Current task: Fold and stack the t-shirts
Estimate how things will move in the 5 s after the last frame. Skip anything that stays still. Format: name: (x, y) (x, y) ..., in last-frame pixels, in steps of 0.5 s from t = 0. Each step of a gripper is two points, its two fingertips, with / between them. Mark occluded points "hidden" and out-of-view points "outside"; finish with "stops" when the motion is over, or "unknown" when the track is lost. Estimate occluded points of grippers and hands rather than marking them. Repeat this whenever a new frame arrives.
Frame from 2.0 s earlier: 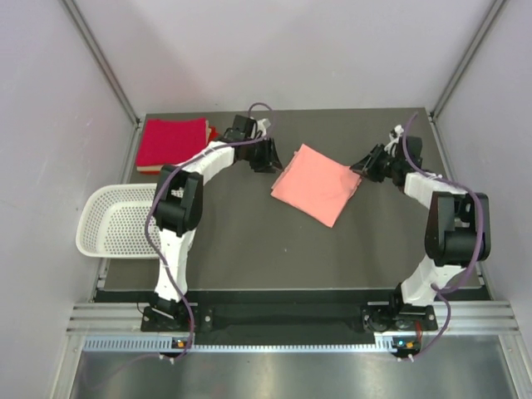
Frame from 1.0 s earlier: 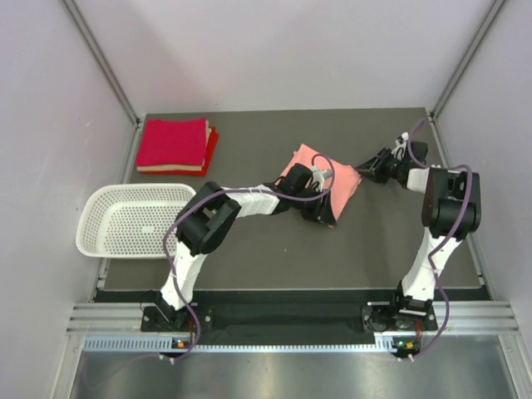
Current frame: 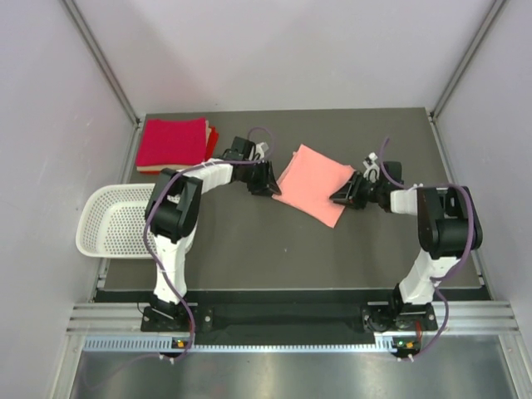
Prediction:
folded salmon-pink t-shirt: (316, 185) (311, 189) (308, 192) stops
robot's left gripper: (273, 195)/(280, 193) (273, 212)/(273, 212) (263, 183)/(274, 180) (267, 178)/(278, 175) (273, 175)/(283, 170) (280, 174)/(283, 173) (278, 172)/(291, 164) (271, 170)/(287, 162) (249, 148)/(274, 146) (264, 168)/(281, 166) (272, 170)/(287, 167)
robot's right gripper: (331, 197)/(334, 200) (345, 179)/(351, 181) (350, 182)/(359, 186) (344, 188)/(354, 192) (333, 194)/(344, 198) stops

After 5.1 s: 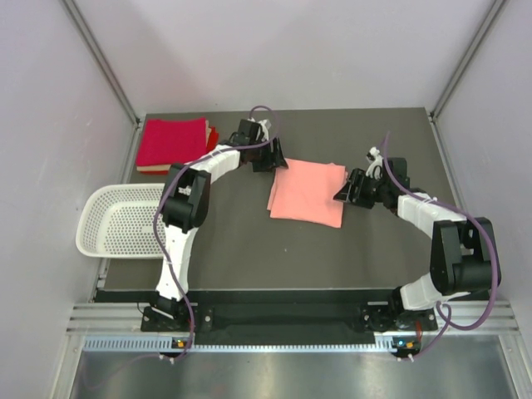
folded salmon-pink t-shirt: (308, 192) (310, 194) (312, 197) (312, 200) (282, 186) (249, 169) (223, 161) (188, 141) (175, 139) (170, 143) (171, 143)
robot's left gripper: (273, 170)/(287, 167) (283, 170)/(285, 170) (296, 174)/(296, 174) (287, 177)/(287, 177) (251, 164)/(251, 164) (226, 140)/(226, 140) (203, 131)/(203, 131) (170, 104)/(170, 104) (142, 126)/(155, 128) (191, 103)/(206, 105) (179, 139)/(189, 137)
robot's right gripper: (334, 197)/(345, 201) (334, 197)/(345, 200) (335, 199)/(345, 202) (337, 198)/(348, 201) (339, 193)/(350, 196) (338, 193)/(350, 196) (338, 194)/(350, 196) (338, 192)/(349, 194) (339, 194)/(350, 196) (342, 186)/(354, 188) (351, 184)/(365, 184)

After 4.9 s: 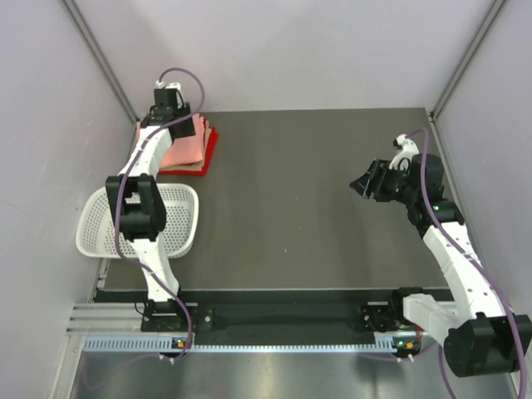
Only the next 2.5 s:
robot's left gripper: (182, 133)/(193, 131) (185, 158)/(194, 157) (260, 153)/(276, 157) (259, 177)/(281, 186) stops
robot's right gripper: (351, 184)/(365, 184) (350, 186)/(363, 187) (351, 189)/(376, 190) (358, 189)/(384, 192) (361, 191)/(387, 193) (361, 192)/(387, 195)

